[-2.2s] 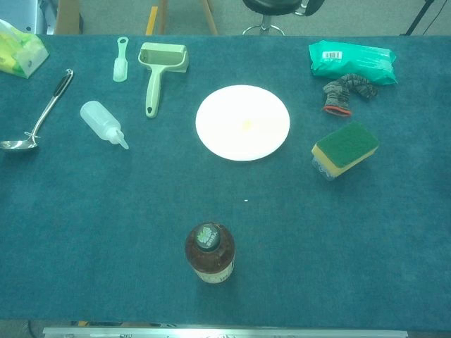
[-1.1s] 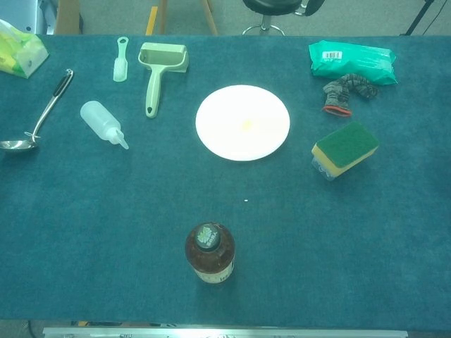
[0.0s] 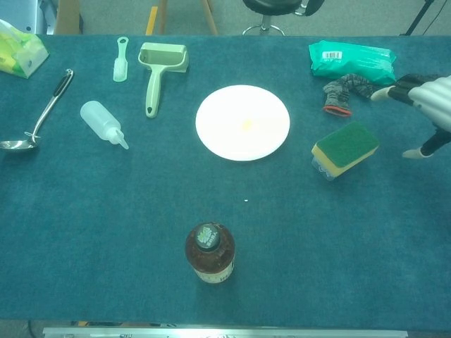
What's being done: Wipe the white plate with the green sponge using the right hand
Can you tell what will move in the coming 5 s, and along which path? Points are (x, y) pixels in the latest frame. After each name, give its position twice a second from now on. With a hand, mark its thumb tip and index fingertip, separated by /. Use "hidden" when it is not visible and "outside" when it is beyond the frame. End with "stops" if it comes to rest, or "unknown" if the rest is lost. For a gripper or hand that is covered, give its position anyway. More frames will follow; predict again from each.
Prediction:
green and yellow sponge: (345, 149) (345, 149) (346, 149) (346, 150) (345, 149) (341, 136) (333, 104) (298, 98) (273, 107) (260, 110) (261, 101)
white five-fingered robot hand: (404, 155)/(373, 98) (381, 162)/(350, 111) (375, 166)/(346, 120) (373, 165)/(351, 127) (371, 161)/(354, 127) (367, 149)/(351, 113) (362, 115)/(342, 77) (323, 107)/(308, 75) (296, 112)/(281, 84) (283, 115)/(268, 89) (284, 106)/(270, 80)

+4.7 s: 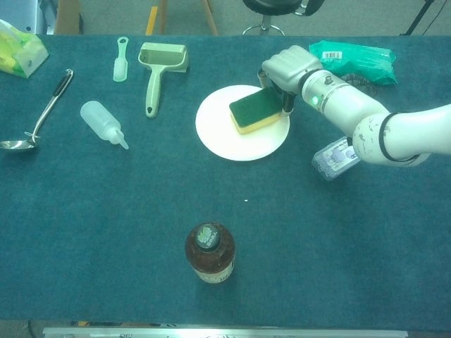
green and yellow sponge: (256, 110) (264, 95) (255, 106) (269, 98) (270, 101) (273, 99) (267, 103) (275, 101) (271, 101) (268, 107) (290, 96)
white five-fingered robot hand: (280, 114)/(265, 89) (287, 101)/(273, 73) (278, 110)/(264, 86) (292, 103)/(278, 75) (293, 106)/(278, 79) (296, 104)/(281, 77) (290, 108)/(275, 82) (298, 105)/(283, 79) (294, 105)/(279, 79) (291, 111)/(276, 85) (313, 102)/(298, 73)

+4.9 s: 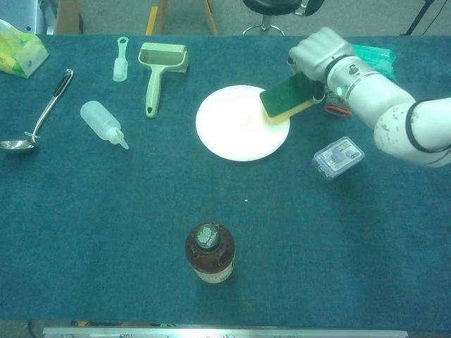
green and yellow sponge: (288, 97) (300, 92) (339, 120) (347, 137) (352, 151) stops
white five-fingered robot hand: (310, 102)/(295, 75) (327, 99)/(311, 68) (367, 128)/(350, 95) (374, 147)/(356, 114) (378, 162)/(357, 124) (378, 161)/(341, 94) (386, 144)/(351, 63) outside outside outside outside

